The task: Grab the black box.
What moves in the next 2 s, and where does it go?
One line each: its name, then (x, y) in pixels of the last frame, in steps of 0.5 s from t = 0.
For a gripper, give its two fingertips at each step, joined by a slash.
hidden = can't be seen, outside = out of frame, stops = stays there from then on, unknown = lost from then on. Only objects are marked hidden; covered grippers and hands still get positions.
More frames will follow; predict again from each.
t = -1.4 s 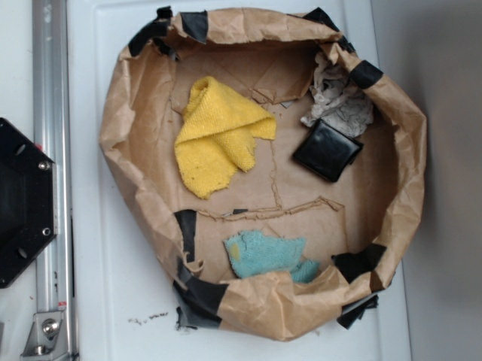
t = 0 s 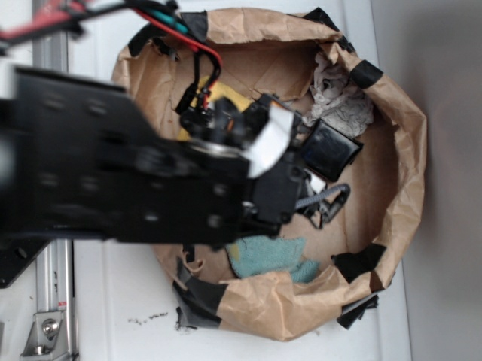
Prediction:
robot gripper: (235, 124)/(305, 194) (271, 124)/(336, 189) (302, 124)/(355, 180) (313, 128)/(352, 171) (285, 136)/(318, 174)

